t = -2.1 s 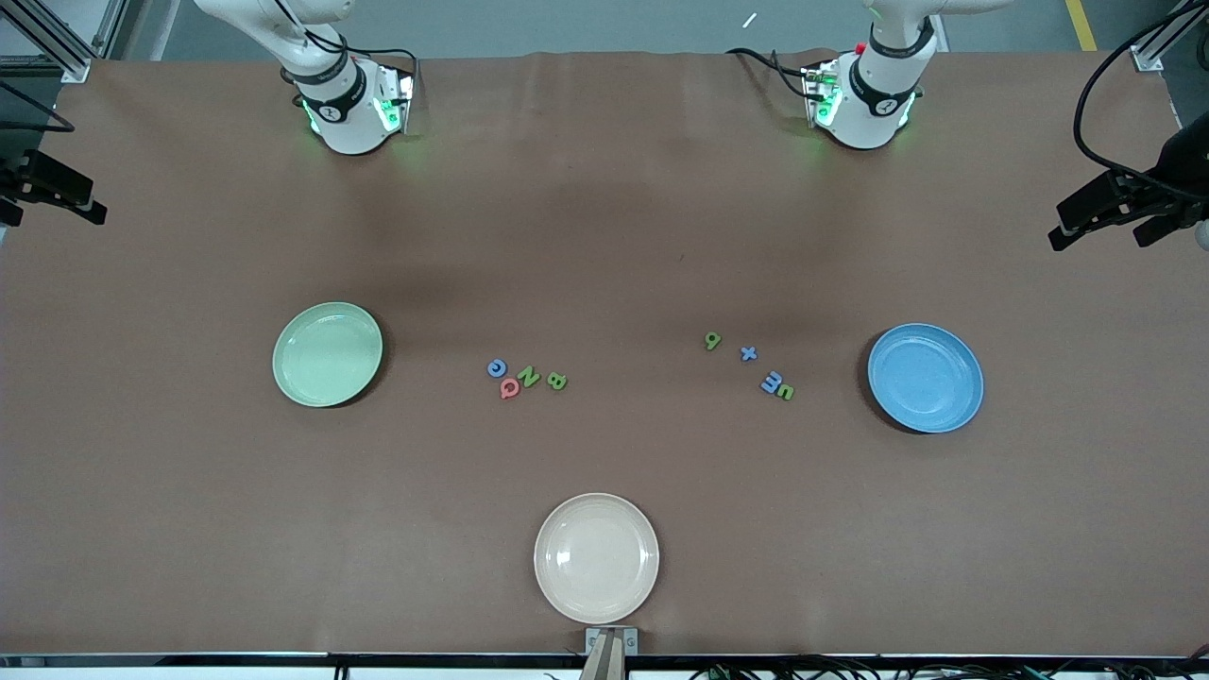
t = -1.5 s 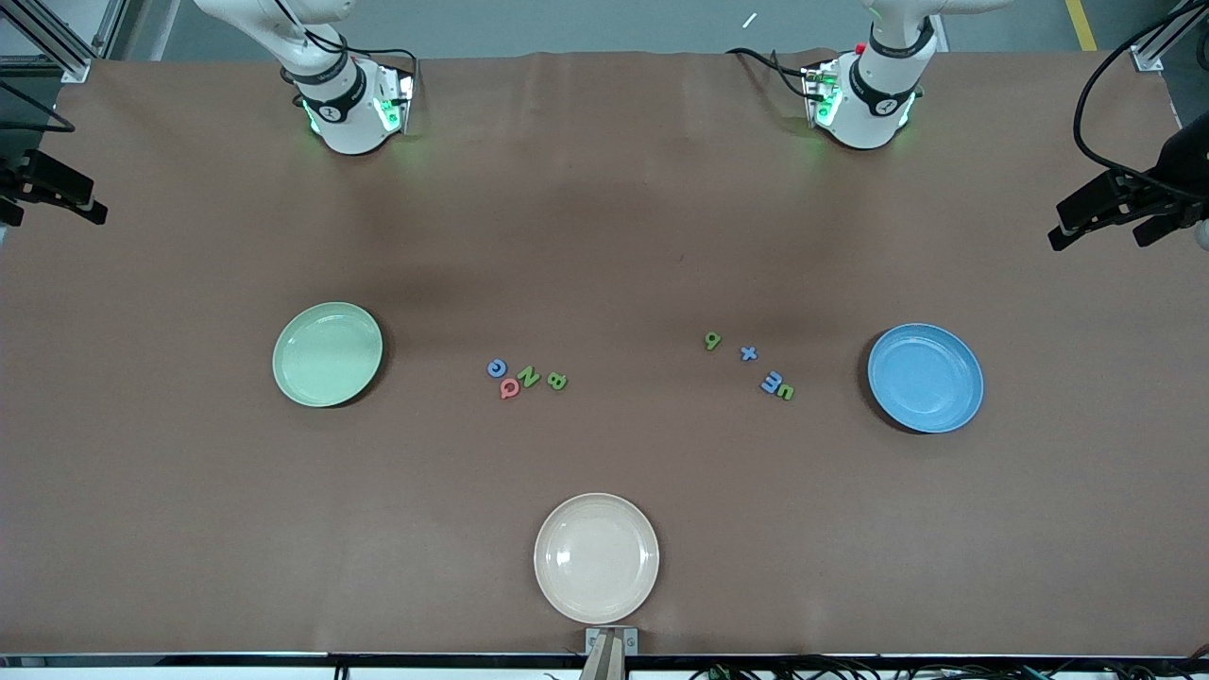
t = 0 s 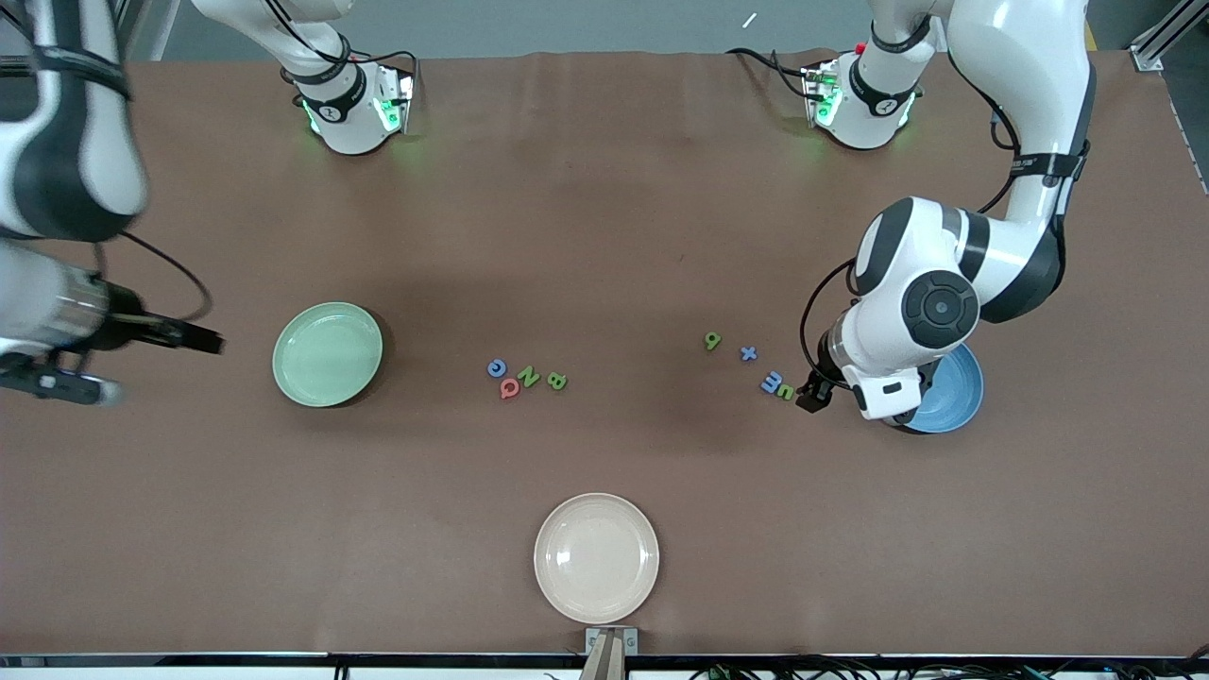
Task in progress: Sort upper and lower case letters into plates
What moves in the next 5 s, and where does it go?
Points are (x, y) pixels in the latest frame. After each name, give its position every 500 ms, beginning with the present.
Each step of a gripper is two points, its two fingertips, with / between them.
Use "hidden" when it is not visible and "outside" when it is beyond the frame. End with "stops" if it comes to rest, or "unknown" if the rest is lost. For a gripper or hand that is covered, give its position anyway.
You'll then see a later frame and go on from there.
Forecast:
red letter Q: (508, 387) (508, 387) (508, 387) hidden hidden hidden hidden hidden hidden (429, 400) (364, 370)
robot's left gripper: (803, 393)/(828, 344) (791, 403)/(813, 359) (781, 408)/(799, 368) (779, 417)/(795, 384) (777, 415)/(793, 384) (777, 413)/(790, 389) (780, 412)/(787, 398) (802, 408)/(810, 396) (876, 382)/(889, 375) (932, 369)/(947, 367) (922, 376)/(937, 375)
robot's right gripper: (163, 335)/(223, 347) (338, 374)/(387, 392) (440, 382)/(478, 400) (474, 387)/(503, 402) (485, 388)/(513, 404) (493, 387)/(520, 403) (495, 387)/(520, 401) (498, 388)/(516, 398) (498, 391)/(513, 400) (428, 403)/(444, 411) (359, 378)/(376, 383)

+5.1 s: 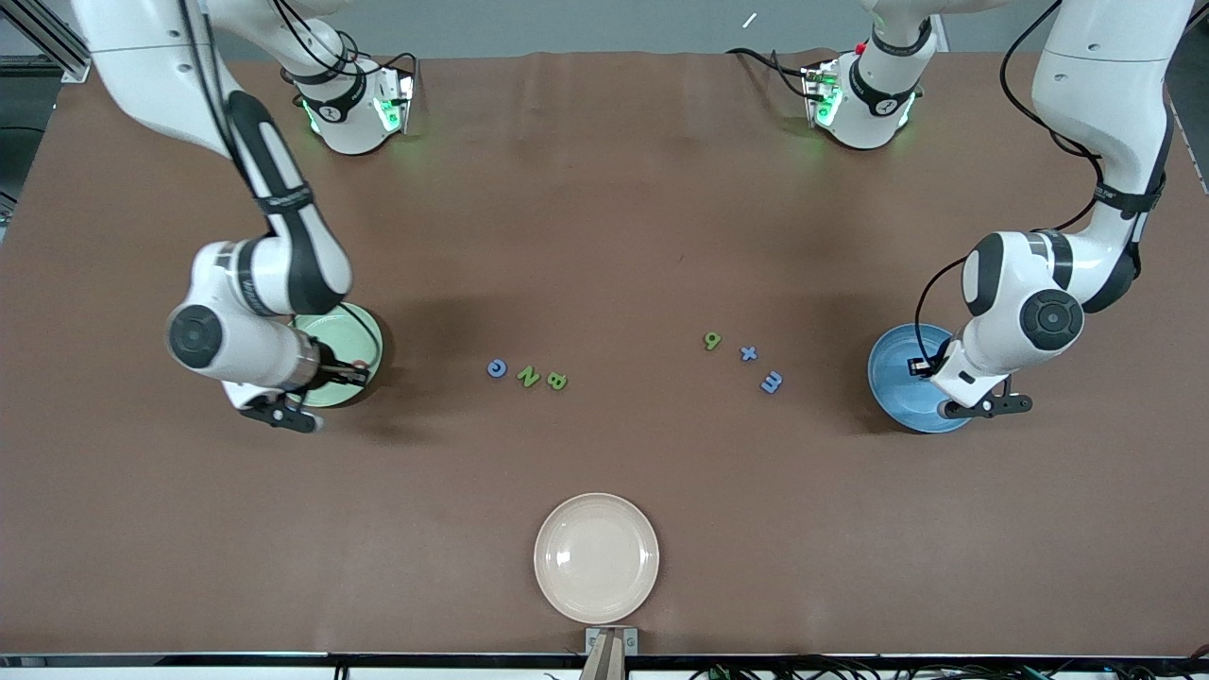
red letter Q: (357, 366) hidden hidden hidden hidden hidden (338, 329) (338, 329) (338, 329) (338, 329) hidden
blue letter G: (497, 368) (497, 368) (497, 368) (497, 368) (497, 368) hidden hidden hidden hidden (479, 376) (423, 389)
robot's left gripper: (921, 376)/(936, 374) (917, 372)/(935, 370) (906, 377)/(948, 373) (841, 388)/(888, 364) (754, 414)/(782, 376) (760, 417)/(787, 380) (758, 407)/(785, 371) (761, 402)/(781, 376) (762, 401)/(774, 385) (791, 397)/(806, 382) (900, 365)/(921, 359)
robot's right gripper: (351, 375)/(368, 380) (302, 343)/(318, 344) (321, 337)/(337, 337) (317, 335)/(352, 335) (380, 345)/(428, 357) (450, 365)/(493, 384) (475, 364)/(517, 383) (477, 358)/(505, 371) (486, 355)/(509, 366) (486, 361)/(500, 368) (421, 380)/(436, 385)

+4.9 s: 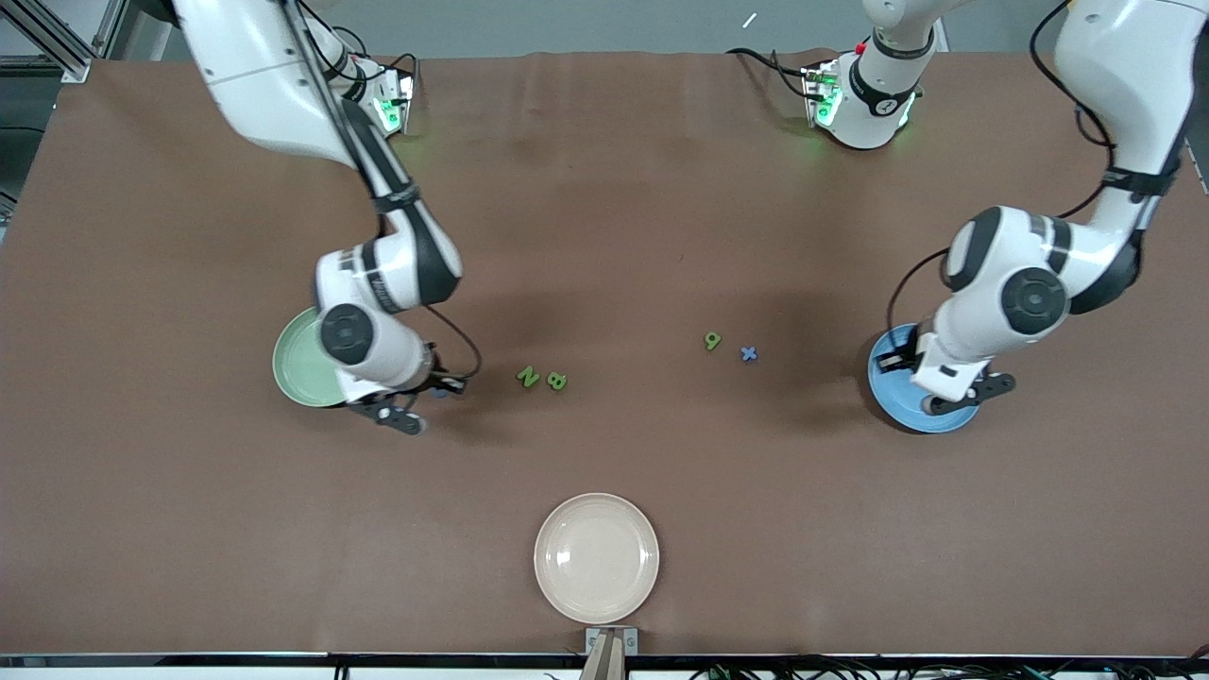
blue letter G: (442, 389) (365, 376) (351, 346) (347, 340) (354, 347) (355, 349) hidden hidden (355, 349) stops
robot's left gripper: (881, 368)/(901, 361) (937, 361)/(960, 364) (930, 370)/(950, 380) (931, 369)/(950, 380) (933, 367)/(959, 381) (906, 361)/(954, 384) (829, 365)/(881, 361) (745, 363)/(792, 346) (736, 372)/(781, 355) (732, 368)/(768, 354) (733, 363)/(764, 352)
robot's right gripper: (440, 378)/(454, 384) (356, 366)/(371, 370) (346, 335)/(361, 337) (341, 331)/(355, 334) (348, 338)/(362, 341) (339, 340)/(371, 345) (353, 343)/(399, 355) (421, 356)/(466, 375) (474, 371)/(511, 400) (514, 368)/(541, 395) (520, 365)/(544, 389)

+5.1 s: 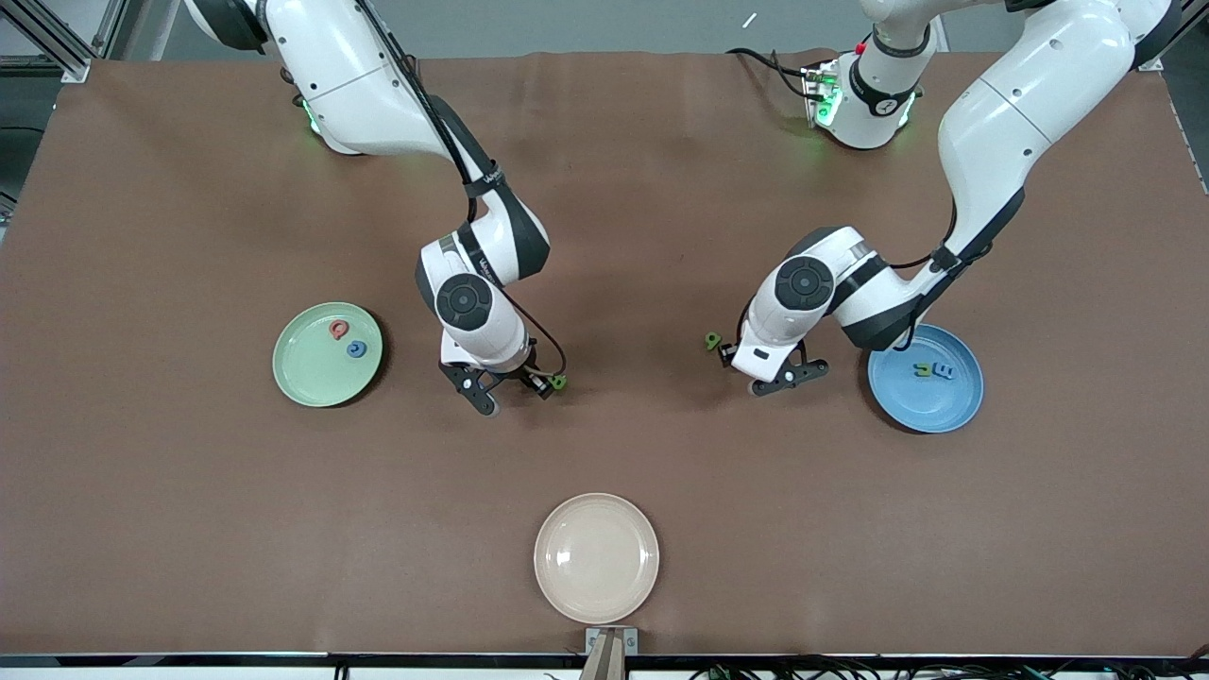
robot's left gripper: (732, 363)/(763, 352) (736, 359)/(757, 353) (742, 361)/(755, 357) (794, 376)/(808, 372) (890, 362)/(904, 360) (908, 360)/(922, 359) (888, 364)/(902, 363) (890, 367)/(912, 366) (867, 356)/(919, 355) (763, 347)/(813, 337) (709, 358)/(748, 328)
robot's right gripper: (520, 365)/(544, 389) (522, 367)/(541, 386) (518, 372)/(530, 383) (423, 381)/(438, 389) (304, 354)/(320, 358) (288, 341)/(303, 344) (300, 341)/(315, 344) (296, 342)/(326, 348) (351, 348)/(396, 370) (469, 357)/(508, 387) (523, 365)/(560, 394)

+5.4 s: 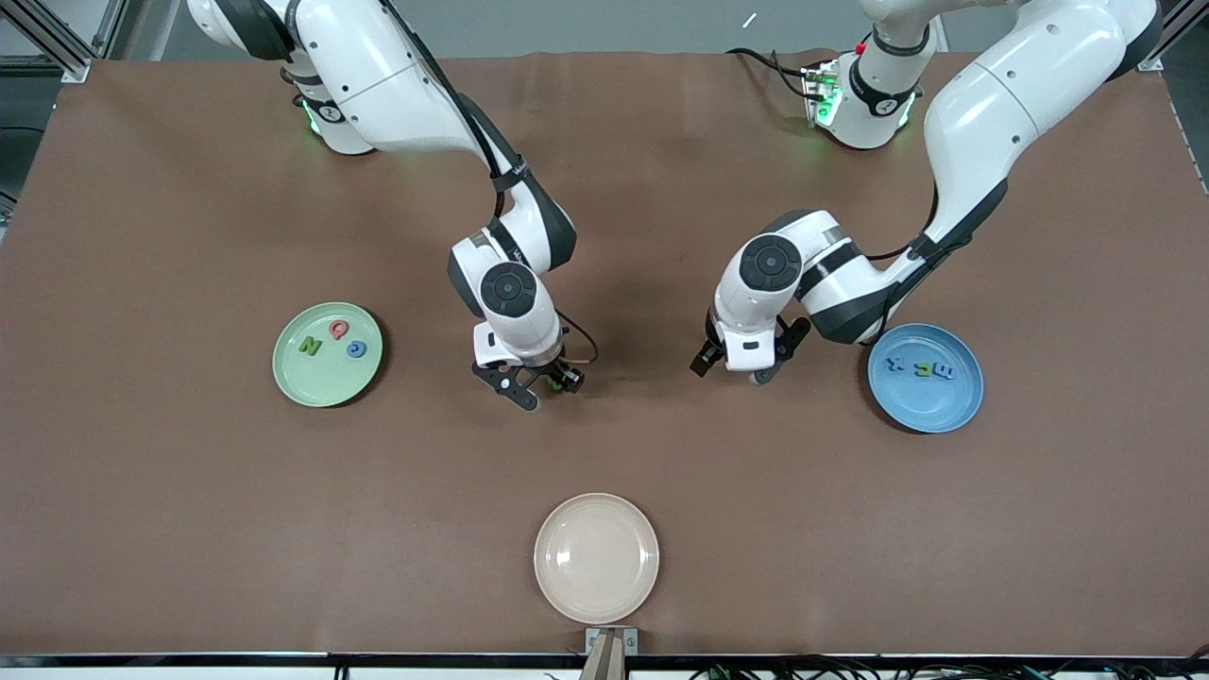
green letter B: (555, 380) (555, 380) (555, 380) hidden hidden hidden (325, 365) stops
robot's left gripper: (703, 365)/(733, 329) (701, 359)/(728, 323) (698, 359)/(724, 325) (699, 357)/(717, 333) (702, 354)/(712, 340) (741, 363)/(753, 350) (846, 368)/(863, 359) (916, 377)/(937, 376) (913, 390)/(932, 390) stops
robot's right gripper: (542, 367)/(570, 386) (544, 372)/(566, 386) (542, 379)/(557, 388) (426, 391)/(443, 399) (304, 375)/(322, 378) (311, 363)/(327, 366) (315, 364)/(331, 367) (310, 364)/(336, 368) (280, 360)/(328, 366) (195, 322)/(254, 324) (86, 301)/(152, 304)

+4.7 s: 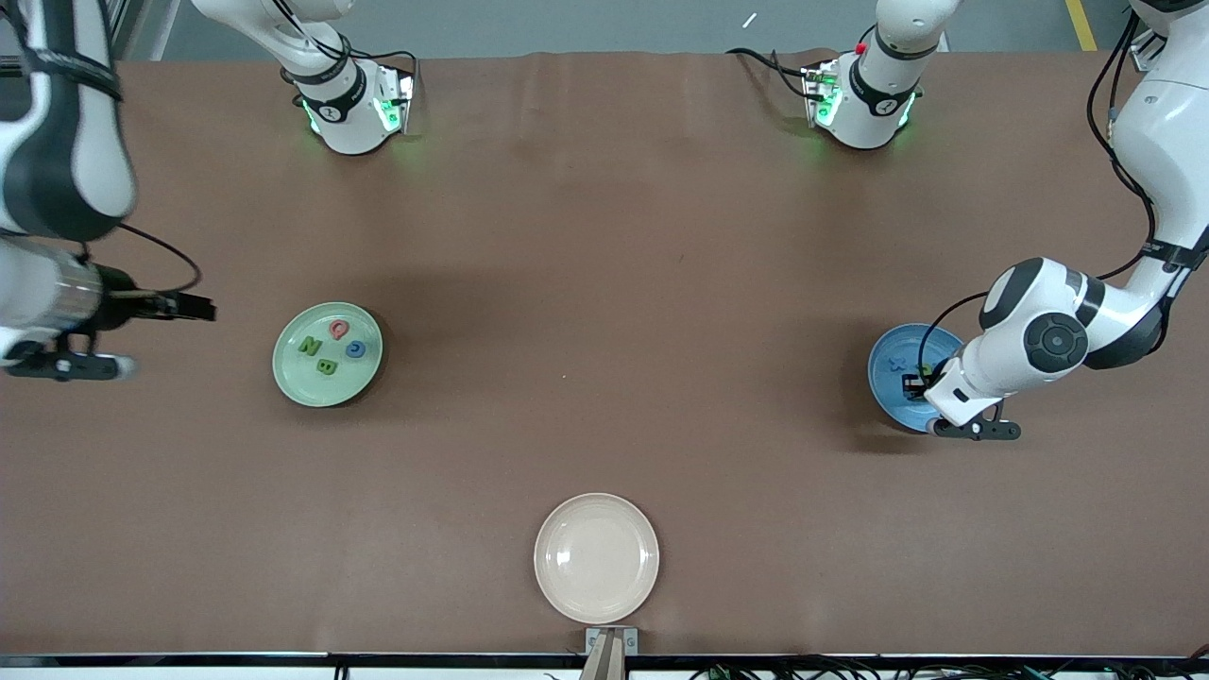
robot's left gripper: (911, 396)/(931, 397) (913, 396)/(932, 397) (908, 399)/(952, 400) (951, 381)/(1005, 378) (950, 383)/(1004, 380) (929, 397)/(984, 394) (984, 374)/(1044, 371) (996, 345)/(1062, 341) (1028, 317)/(1101, 312) (1055, 296)/(1132, 289) (1054, 294)/(1132, 289)
robot's right gripper: (146, 311)/(208, 313) (70, 294)/(138, 297) (80, 292)/(149, 292) (87, 294)/(157, 293) (66, 297)/(141, 295) (65, 297)/(139, 294) (68, 277)/(141, 274) (62, 241)/(136, 239) (47, 209)/(123, 206) (43, 205)/(120, 202) (37, 219)/(115, 217)

